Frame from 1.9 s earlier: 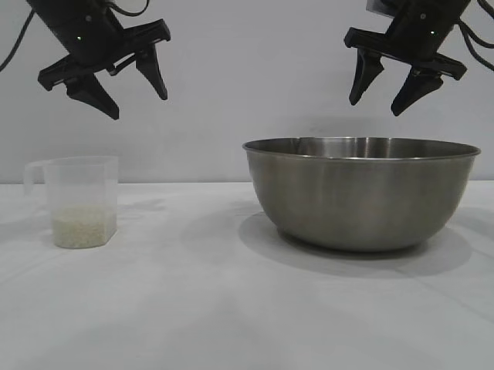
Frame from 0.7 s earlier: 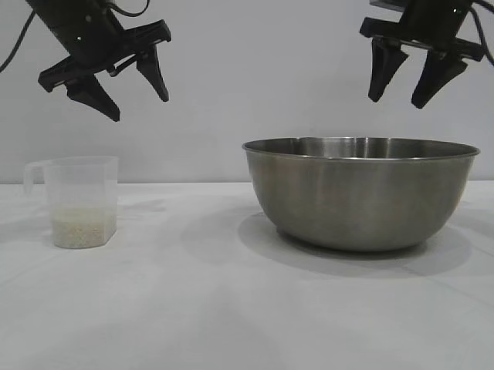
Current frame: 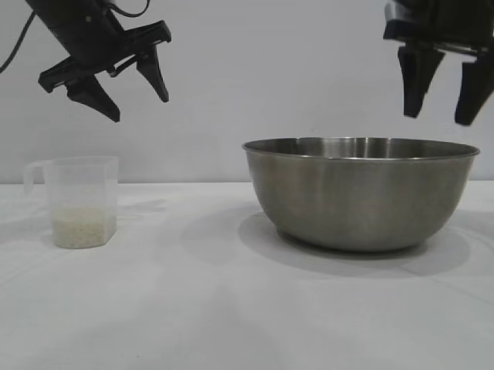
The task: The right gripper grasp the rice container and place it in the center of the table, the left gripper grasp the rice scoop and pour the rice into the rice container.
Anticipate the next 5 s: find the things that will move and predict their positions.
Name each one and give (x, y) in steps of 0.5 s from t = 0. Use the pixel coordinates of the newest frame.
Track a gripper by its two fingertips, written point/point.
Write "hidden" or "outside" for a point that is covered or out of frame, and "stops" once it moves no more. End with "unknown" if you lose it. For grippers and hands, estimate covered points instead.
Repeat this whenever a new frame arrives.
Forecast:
stainless steel bowl: (361, 193) (361, 193) (347, 193) (282, 201) (276, 203) stops
right gripper: (411, 116)/(463, 124) (414, 175)/(462, 187) (425, 183)/(434, 185) (360, 189)/(379, 194) (342, 170)/(400, 183) (388, 93)/(451, 100) (412, 52)/(477, 57) outside outside outside outside

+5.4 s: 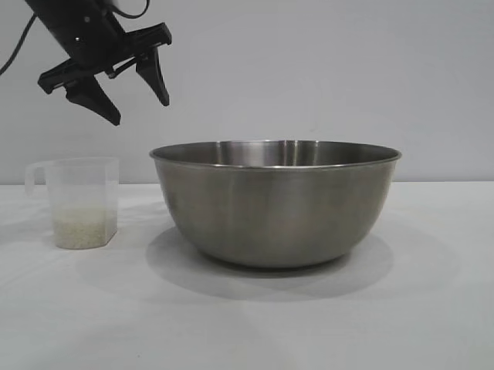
left gripper: (117, 125)/(167, 106) outside outside outside outside outside outside outside outside (19, 182)/(6, 143) (42, 185)/(36, 156)

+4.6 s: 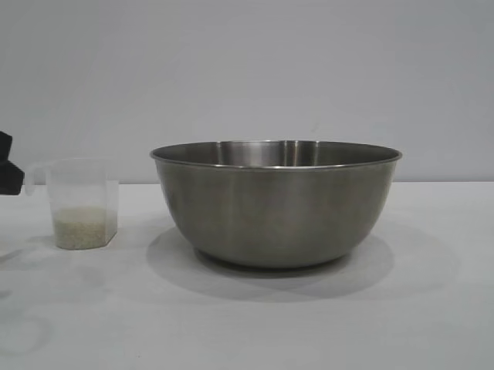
clear plastic measuring cup: (79, 202) (81, 202) (92, 201) (104, 171) (162, 60) (214, 27) (239, 31) (239, 33) (244, 34) stops
left gripper: (22, 183)/(11, 146) (45, 185)/(40, 157) (58, 186)/(74, 166) (72, 154)/(96, 138) (140, 40)/(154, 32) (201, 7)/(211, 5) (236, 0)/(242, 0) (245, 0)/(250, 0) (253, 0)/(258, 0) (260, 0)/(264, 0) (262, 0)/(266, 0)

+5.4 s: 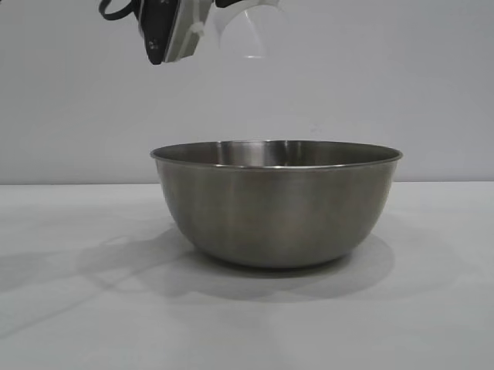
clear plastic measuring cup: (249, 29) (249, 14) (239, 4) (154, 57) (103, 135) (98, 178) (98, 200) stops
left gripper: (263, 0)/(268, 0) outside outside (164, 42)/(161, 38) (120, 109)/(116, 106) (110, 148)/(106, 144) (91, 181)/(73, 167) (45, 199)/(37, 174) outside outside outside

